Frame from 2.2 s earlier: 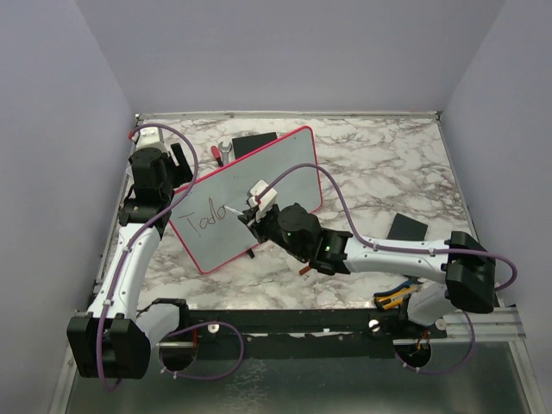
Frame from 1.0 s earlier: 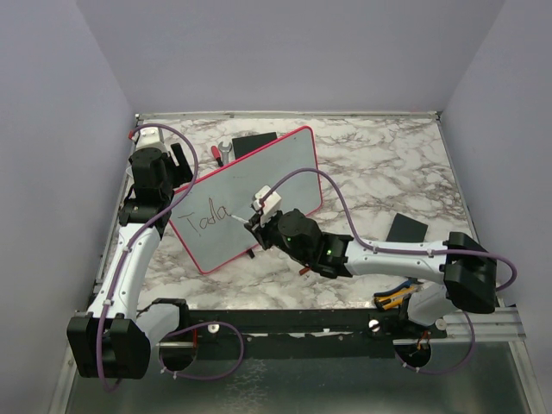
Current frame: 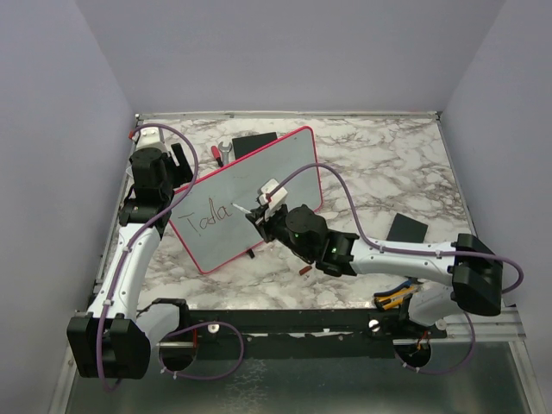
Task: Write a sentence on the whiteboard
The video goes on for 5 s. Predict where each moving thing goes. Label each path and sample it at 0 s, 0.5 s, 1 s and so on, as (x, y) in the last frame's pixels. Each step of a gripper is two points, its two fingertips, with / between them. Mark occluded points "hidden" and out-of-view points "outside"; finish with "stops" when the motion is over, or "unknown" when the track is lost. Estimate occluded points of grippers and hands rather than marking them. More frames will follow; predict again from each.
white marker pen: (248, 212) (252, 223) (256, 218) (257, 212) (255, 213) (250, 225) (245, 235) (245, 237) (253, 227) (266, 215) (277, 203)
robot's right gripper: (248, 213)/(249, 212) (251, 220)/(253, 219) (258, 219)/(259, 217) (256, 212)/(258, 211) (255, 212)/(257, 211) (249, 225)/(250, 224) (244, 241)/(245, 240) (244, 237)/(245, 236) (253, 226)/(254, 224) (267, 214)/(269, 213) (282, 199)/(284, 198)

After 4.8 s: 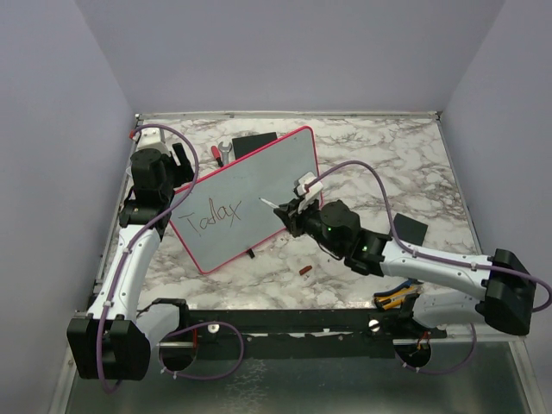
white marker pen: (276, 207) (278, 198) (265, 202) (259, 197) (259, 194) (260, 193) (259, 195) (263, 197) (272, 204) (271, 204) (264, 206)
robot's right gripper: (277, 207)/(278, 206) (278, 200)/(280, 199) (265, 205)/(267, 203) (258, 197)/(259, 196) (259, 194)/(260, 192) (262, 193)/(263, 191) (260, 196)/(261, 194) (264, 199)/(265, 198) (272, 205)/(273, 204) (272, 205)/(273, 204) (262, 208)/(263, 207)

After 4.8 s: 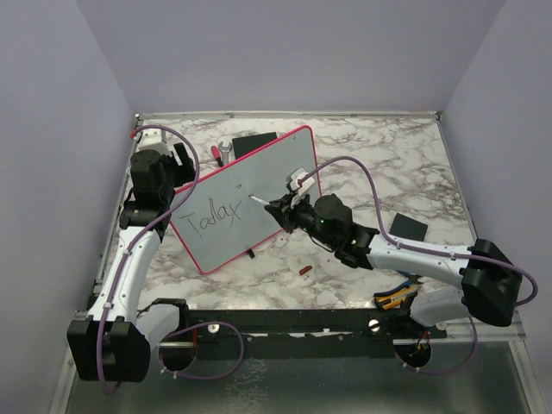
white marker pen: (267, 204) (261, 210) (273, 210) (268, 220) (270, 220) (277, 214) (284, 207) (290, 201) (287, 197) (282, 199) (282, 204)
robot's right gripper: (268, 204)/(269, 202) (263, 209)/(264, 208) (273, 209)/(275, 208) (268, 221)/(269, 219) (270, 221)/(271, 220) (276, 214)/(278, 213) (288, 206)/(289, 205) (292, 201)/(293, 200) (289, 200)/(290, 199) (283, 197)/(284, 195) (280, 202)/(281, 201)

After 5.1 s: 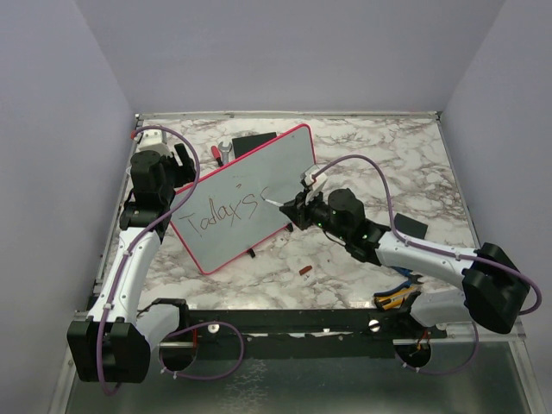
white marker pen: (282, 205) (286, 201) (287, 194) (287, 194) (288, 202) (293, 196) (298, 191) (301, 187) stops
robot's right gripper: (282, 205)/(283, 204) (287, 200)/(288, 199) (287, 194)/(288, 193) (287, 195)/(288, 194) (288, 201)/(289, 200) (290, 201)/(291, 200) (294, 197)/(295, 197) (303, 188)/(304, 187) (304, 190)/(305, 189) (302, 183)/(303, 182) (297, 186)/(298, 185)

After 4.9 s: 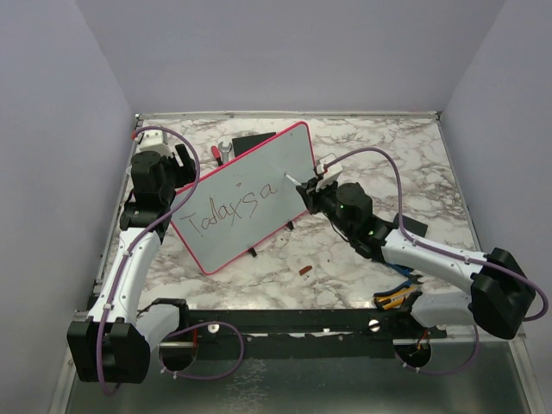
white marker pen: (299, 185) (300, 188) (301, 189) (301, 183) (302, 185) (302, 191) (301, 197) (303, 192) (306, 184) (308, 178) (307, 176)
robot's right gripper: (298, 185)/(300, 184) (297, 188)/(298, 187) (302, 189)/(303, 188) (301, 183)/(302, 182) (301, 183)/(302, 182) (303, 194)/(305, 193) (299, 198)/(300, 198) (300, 193)/(301, 192) (309, 186)/(310, 186) (308, 176)/(309, 176) (306, 177)/(307, 176)

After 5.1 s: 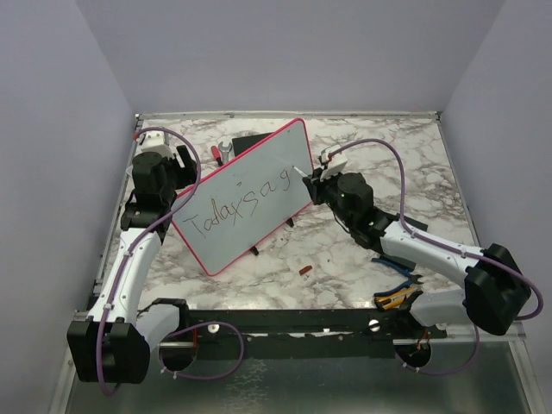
white marker pen: (306, 176) (308, 184) (308, 176) (306, 174) (307, 170) (309, 164) (307, 162) (308, 167) (310, 184) (310, 186) (309, 181)
robot's right gripper: (306, 177)/(307, 176) (307, 184)/(309, 183) (308, 174)/(309, 173) (305, 174)/(307, 173) (308, 168)/(310, 168) (310, 163)/(311, 162) (306, 161)/(308, 160) (307, 167)/(308, 166) (309, 186)/(311, 185) (309, 188)/(310, 187) (310, 182)/(312, 182)

